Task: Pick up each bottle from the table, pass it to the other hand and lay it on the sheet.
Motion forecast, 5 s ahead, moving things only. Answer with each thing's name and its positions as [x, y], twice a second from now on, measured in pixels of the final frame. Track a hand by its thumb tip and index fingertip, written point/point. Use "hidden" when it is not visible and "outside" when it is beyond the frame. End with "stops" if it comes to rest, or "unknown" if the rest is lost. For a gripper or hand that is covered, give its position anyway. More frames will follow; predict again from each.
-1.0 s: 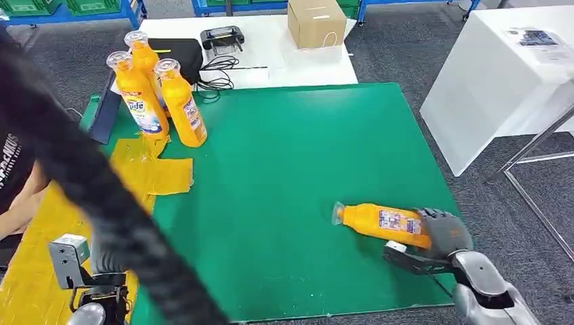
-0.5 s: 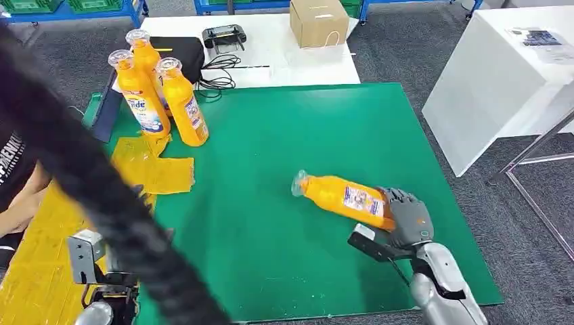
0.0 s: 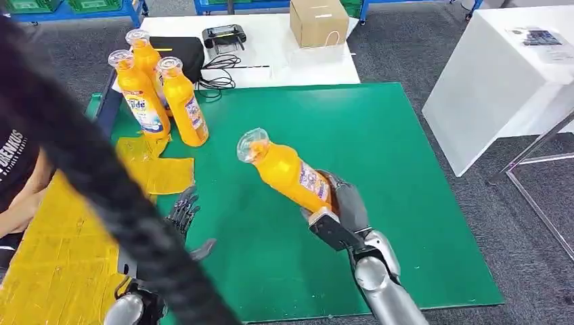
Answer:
orange detergent bottle: [290, 175] [245, 193] [222, 209] [213, 217] [204, 220] [197, 216] [191, 211] [184, 206] [172, 204] [159, 204] [146, 203]
left robot hand: [214, 241]/[197, 199] [219, 238]/[203, 198] [222, 235]/[201, 196] [229, 241]/[214, 190] [230, 246]/[222, 185] [224, 245]/[215, 184] [217, 234]/[200, 184] [211, 222]/[185, 184] [194, 221]/[172, 183] [173, 223]/[159, 182] [153, 224]/[146, 181]
right robot hand: [303, 212]/[316, 172] [265, 233]/[272, 189] [242, 249]/[249, 205] [237, 257]/[240, 210] [227, 264]/[232, 214] [220, 267]/[231, 212] [225, 265]/[237, 203] [229, 263]/[243, 193] [239, 255]/[255, 183] [251, 246]/[270, 172] [262, 237]/[284, 161]

